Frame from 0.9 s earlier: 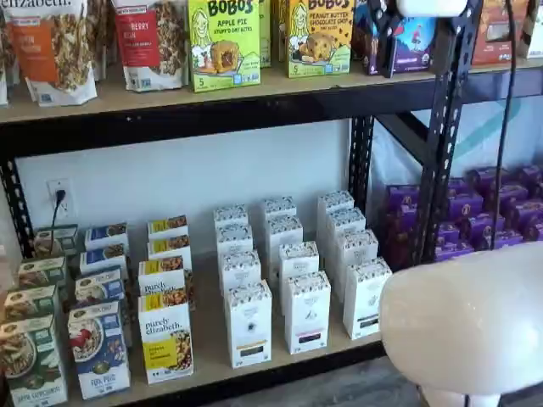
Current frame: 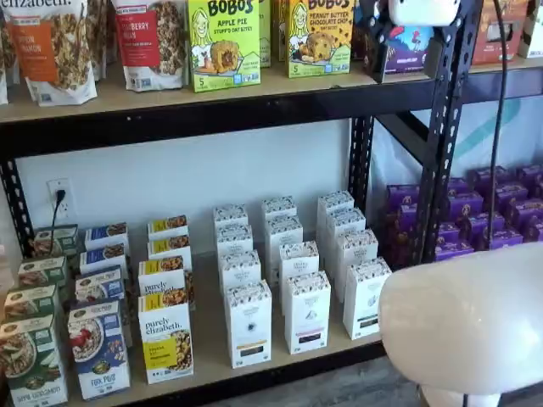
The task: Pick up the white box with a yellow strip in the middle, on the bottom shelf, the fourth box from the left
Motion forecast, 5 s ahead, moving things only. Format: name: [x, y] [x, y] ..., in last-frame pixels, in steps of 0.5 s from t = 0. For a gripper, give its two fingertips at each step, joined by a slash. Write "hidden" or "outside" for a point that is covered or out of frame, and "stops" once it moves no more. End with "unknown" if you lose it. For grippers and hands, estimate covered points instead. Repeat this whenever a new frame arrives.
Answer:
gripper: [377, 75]/[428, 73] [360, 94]/[408, 95] [351, 124]/[397, 120] [334, 156]/[378, 151] [319, 185]/[362, 178] [307, 204]/[347, 198] [299, 220]/[339, 214] [291, 236]/[329, 229] [281, 252]/[318, 245] [275, 262]/[311, 255] [272, 269]/[307, 261]

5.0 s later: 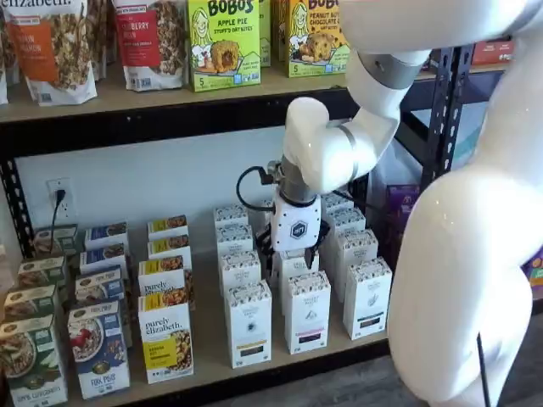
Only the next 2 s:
gripper: [272, 269]/[307, 261] [268, 272]/[303, 264] [265, 276]/[298, 268] [259, 284]/[292, 276] [254, 292]/[287, 284]

